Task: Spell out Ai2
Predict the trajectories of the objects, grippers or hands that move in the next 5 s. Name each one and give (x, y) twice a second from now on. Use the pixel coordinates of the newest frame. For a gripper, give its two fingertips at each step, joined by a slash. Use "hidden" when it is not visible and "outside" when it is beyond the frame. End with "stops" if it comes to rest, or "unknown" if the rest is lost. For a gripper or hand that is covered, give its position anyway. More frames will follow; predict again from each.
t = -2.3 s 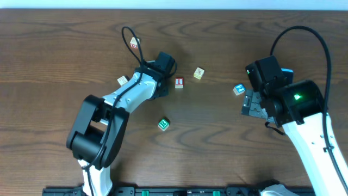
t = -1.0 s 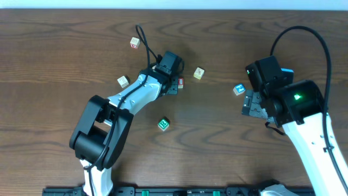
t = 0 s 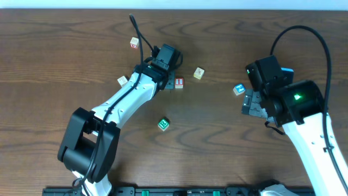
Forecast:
robot's left gripper: (156, 77)/(164, 77) (146, 77)/(153, 78) (152, 79)/(159, 79) (154, 80)/(161, 80) (154, 79)/(162, 80) (150, 78)/(158, 79) (153, 78)/(161, 79) (155, 80)/(164, 81) (157, 80)/(166, 81) (158, 80)/(166, 81) (133, 76)/(144, 76)

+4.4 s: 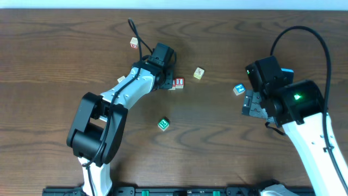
blue number 2 block: (239, 89) (239, 89) (239, 89) (239, 89) (239, 89) (239, 89) (239, 89) (239, 89) (231, 91) (223, 93) (212, 87)
robot's left gripper: (158, 80)/(166, 81) (143, 80)/(152, 81) (103, 86)/(133, 91) (97, 86)/(128, 91) stops
robot's right gripper: (254, 104)/(288, 111) (254, 105)/(288, 112) (254, 105)/(286, 112) (239, 100)/(267, 107) (239, 96)/(266, 103) (238, 93)/(263, 96) (236, 90)/(257, 92) (237, 80)/(250, 97) (235, 83)/(237, 88) (223, 86)/(227, 90) (211, 84)/(217, 85)

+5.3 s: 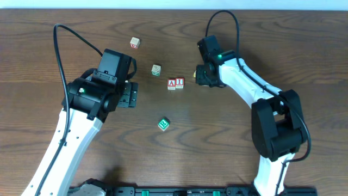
blue number 2 block: (204, 81) (195, 83) (191, 84) (191, 84) (191, 84) (191, 84) (191, 84) (190, 84) (189, 84) stops
robot's right gripper: (203, 80)/(209, 80) (194, 82)/(201, 82) (188, 82)/(197, 82) (186, 77)/(197, 78) (194, 79)/(206, 80) (201, 82)/(213, 84) (198, 81)/(210, 83) (198, 81)/(210, 83) (195, 82)/(207, 84) (193, 82)/(206, 84) (212, 76)/(226, 78)

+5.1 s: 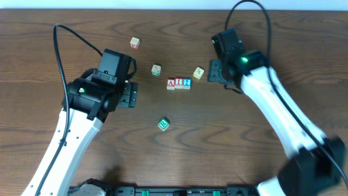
robot's left gripper: (97, 86)/(127, 91) (97, 86)/(127, 91) (97, 86)/(127, 91) (97, 86)/(127, 91) (97, 86)/(127, 91) (97, 86)/(127, 91) (97, 86)/(127, 91) (97, 86)/(128, 91) (53, 99)/(92, 94) (73, 126)/(103, 120) (75, 144)/(102, 137)
robot's right gripper: (213, 73)/(230, 76) (223, 74)/(252, 76) (233, 102)/(261, 99) (233, 144)/(258, 141) (238, 132)/(265, 130) (246, 126)/(275, 126) (251, 124)/(279, 125) stops

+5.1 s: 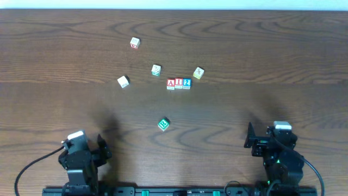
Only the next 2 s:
robot's left gripper: (73, 146)/(100, 137) (72, 146)/(98, 136) (69, 130)/(96, 120) (66, 117)/(94, 108) (67, 116)/(97, 109)

